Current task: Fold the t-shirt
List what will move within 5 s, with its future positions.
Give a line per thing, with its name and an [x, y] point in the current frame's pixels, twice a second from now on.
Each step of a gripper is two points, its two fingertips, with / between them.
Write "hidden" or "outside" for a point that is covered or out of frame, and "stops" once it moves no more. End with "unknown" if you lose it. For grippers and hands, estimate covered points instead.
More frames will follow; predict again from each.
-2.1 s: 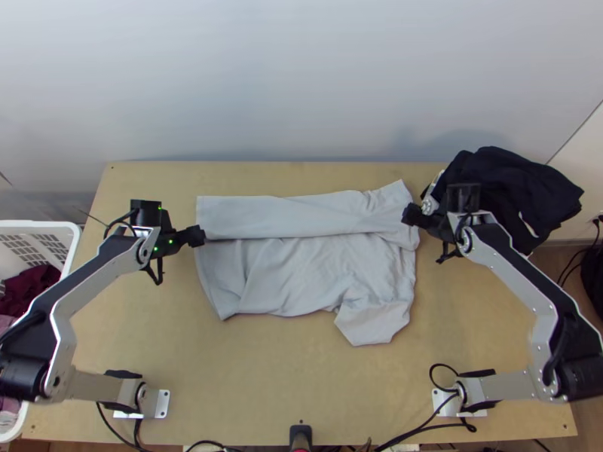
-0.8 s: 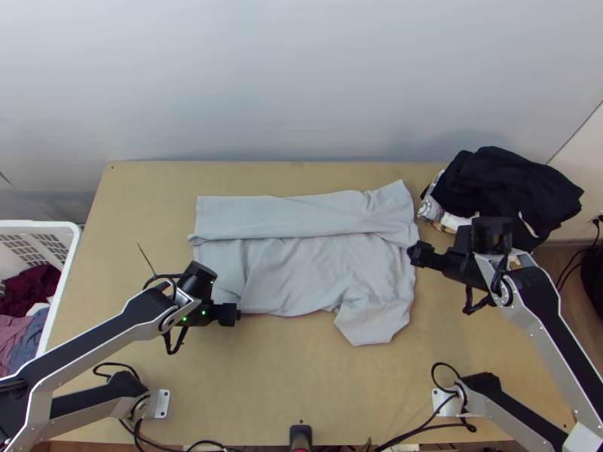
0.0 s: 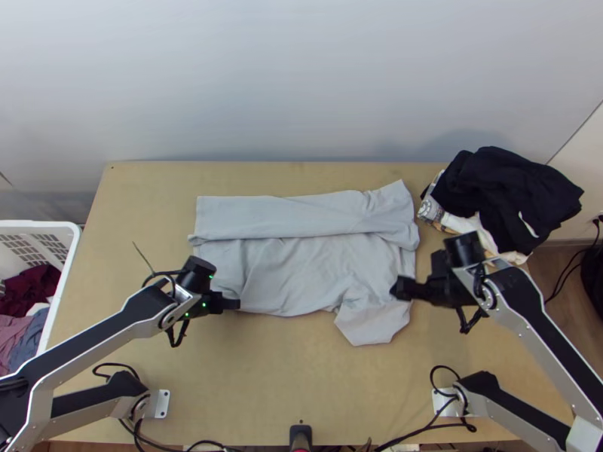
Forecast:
light grey t-shirt: [312, 256] [313, 255] [313, 255] [311, 251] [308, 245] [307, 235] [307, 223] [305, 217] stops
robot's left gripper: [221, 301]/[221, 301] [211, 291]/[211, 291] [204, 288]/[204, 288] [197, 287]/[197, 287] [176, 280]/[176, 280] [179, 254]/[179, 254] [186, 207]/[186, 207] [190, 187]/[190, 187] [193, 191]/[195, 191] [180, 197]/[207, 193] [183, 217]/[211, 214]
robot's right gripper: [387, 291]/[419, 296] [375, 333]/[406, 334] [367, 337]/[394, 337] [378, 317]/[379, 317] [400, 285]/[400, 285] [409, 248]/[409, 248] [406, 202]/[406, 202] [397, 184]/[397, 184] [391, 189]/[397, 192] [382, 179]/[406, 194] [358, 188]/[385, 198]

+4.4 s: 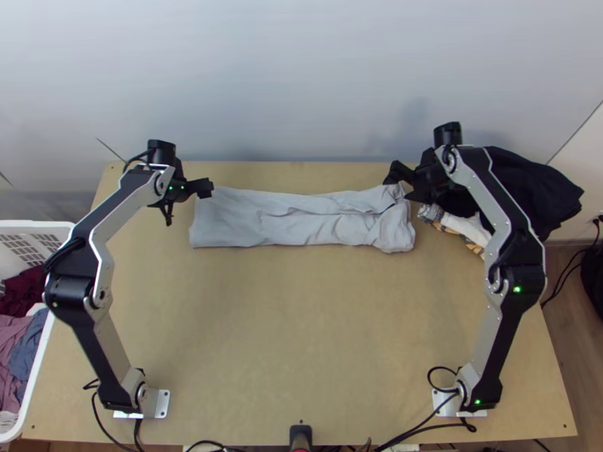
light grey t-shirt: [304, 218] [304, 218] [304, 218] [305, 218] [305, 218] [305, 217] [302, 215] [293, 212] [266, 213] [252, 212] [278, 211]
robot's left gripper: [182, 196]/[208, 192] [181, 214]/[209, 211] [192, 218]/[219, 217] [198, 224]/[225, 223] [210, 230]/[225, 231] [216, 225]/[217, 225] [214, 203]/[215, 203] [206, 193]/[207, 193] [170, 192]/[172, 191] [166, 181]/[167, 181] [230, 178]/[232, 178]
robot's right gripper: [382, 182]/[405, 197] [364, 184]/[391, 195] [347, 199]/[375, 207] [334, 202]/[361, 208] [323, 201]/[351, 207] [316, 210]/[343, 216] [313, 225]/[339, 230] [317, 213]/[343, 221] [329, 184]/[355, 197] [351, 180]/[378, 193] [361, 184]/[392, 192]

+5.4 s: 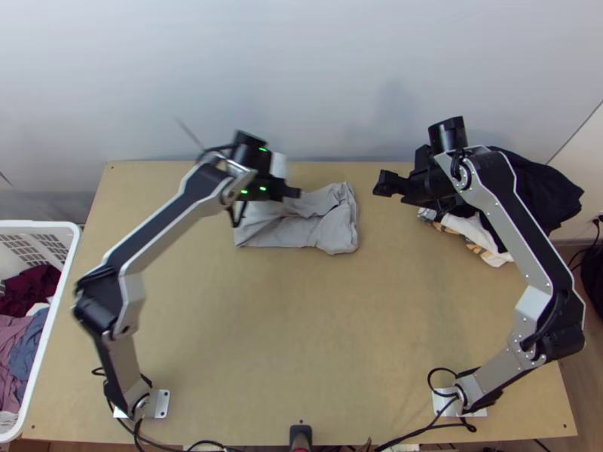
light grey t-shirt: [296, 213] [306, 218] [306, 219] [306, 220] [306, 220] [308, 220] [309, 219] [309, 219] [309, 219] [310, 219] [325, 206]
robot's left gripper: [285, 189]/[286, 189] [330, 208]/[331, 208] [322, 205]/[349, 213] [254, 169]/[285, 170] [207, 183]/[239, 181] [195, 194]/[227, 190] [182, 204]/[214, 199] [169, 218]/[201, 211] [170, 224]/[201, 217] stops
robot's right gripper: [371, 190]/[403, 199] [382, 192]/[413, 203] [384, 194]/[415, 205] [345, 185]/[375, 193] [300, 200]/[328, 206] [330, 190]/[358, 197] [313, 219]/[343, 203] [303, 246]/[320, 215] [296, 255]/[303, 224] [297, 240]/[303, 211] [307, 213]/[308, 210]

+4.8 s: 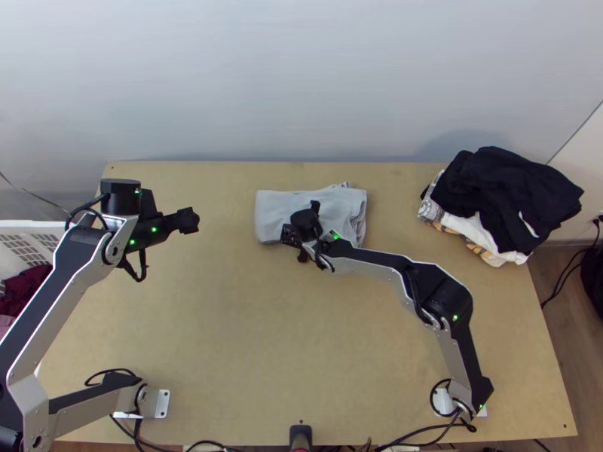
light grey t-shirt: [311, 218] [345, 187] [379, 157] [456, 138] [561, 152] [577, 173] [541, 171] [533, 175] [532, 178] hidden hidden
robot's left gripper: [170, 225]/[200, 217] [171, 222]/[202, 214] [170, 221]/[201, 214] [172, 225]/[204, 219] [176, 233]/[208, 229] [167, 239]/[199, 234] [148, 241]/[180, 234] [148, 241]/[180, 234] [152, 241]/[184, 234] [153, 244]/[185, 237] [148, 250]/[180, 244]
robot's right gripper: [302, 224]/[303, 216] [315, 189]/[316, 186] [343, 146]/[345, 143] [472, 103]/[477, 101] outside outside [541, 131]/[546, 131] [517, 167]/[537, 167] [488, 142]/[528, 144] [531, 114]/[569, 122] [456, 184]/[486, 188]

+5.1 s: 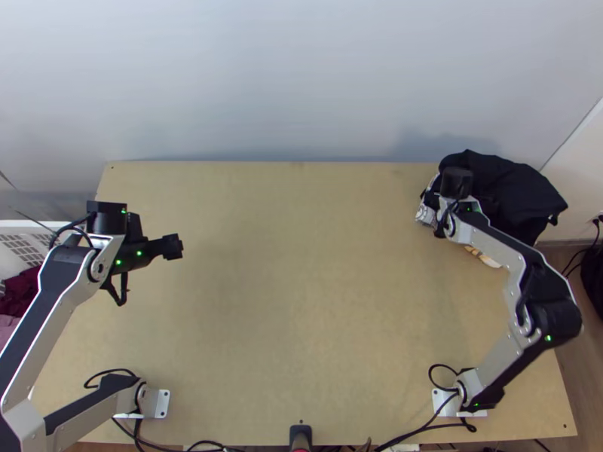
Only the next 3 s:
robot's left gripper: [150, 251]/[182, 245] [151, 253]/[184, 247] [145, 257]/[178, 250] [130, 265]/[164, 257] [116, 281]/[150, 272] [117, 289]/[151, 280] [126, 284]/[159, 279]
robot's right gripper: [452, 188]/[482, 192] [454, 176]/[492, 184] [442, 187]/[483, 194] [428, 230]/[469, 232] [429, 260]/[471, 257] [441, 270]/[484, 271] [444, 270]/[486, 272]

